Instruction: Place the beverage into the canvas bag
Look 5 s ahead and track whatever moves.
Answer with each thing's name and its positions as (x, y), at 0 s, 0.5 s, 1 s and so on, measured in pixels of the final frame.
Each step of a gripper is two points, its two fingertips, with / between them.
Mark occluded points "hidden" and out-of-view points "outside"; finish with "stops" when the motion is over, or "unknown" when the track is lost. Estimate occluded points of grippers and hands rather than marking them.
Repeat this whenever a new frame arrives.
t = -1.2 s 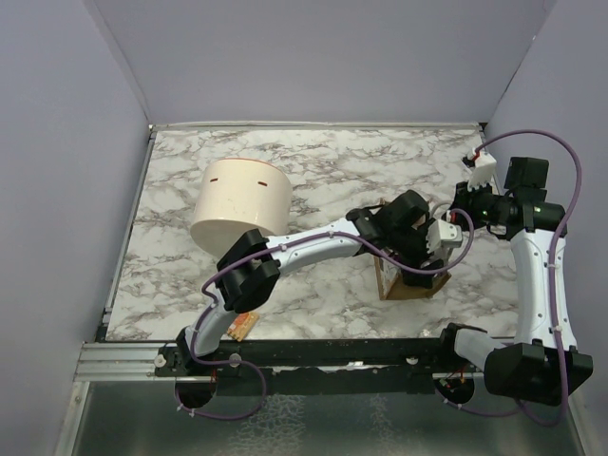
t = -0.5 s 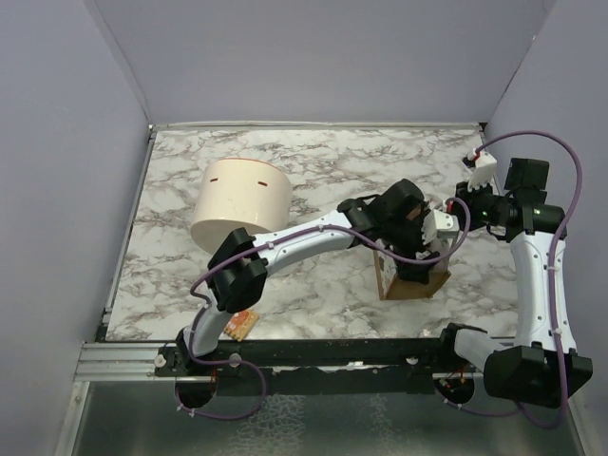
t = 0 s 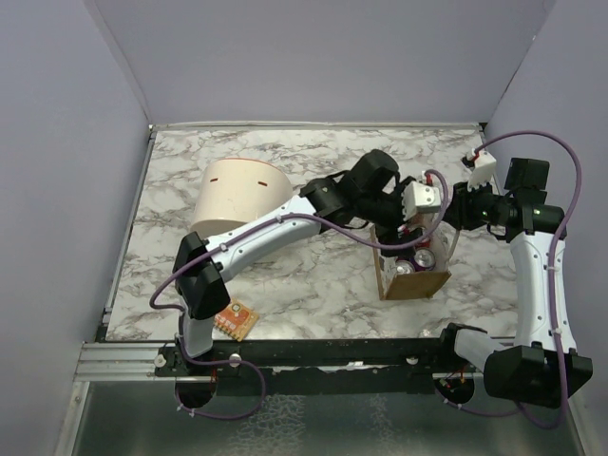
robot's left gripper: (411, 218)/(414, 252) (345, 162)/(363, 194) (250, 129)/(284, 148) (197, 127)/(238, 138) (174, 132)/(217, 140) (174, 140)/(216, 149) (160, 143)/(204, 150) (159, 150)/(203, 158) (163, 159)/(206, 167) stops
robot's right gripper: (442, 215)/(448, 213) (439, 207)/(457, 200) (441, 177)/(473, 165) (439, 149)/(470, 137) (438, 161)/(472, 147) (446, 169)/(486, 150) (447, 176)/(488, 157) (451, 185)/(494, 167) (451, 188)/(495, 171) (448, 192)/(491, 176) (448, 194)/(490, 177)

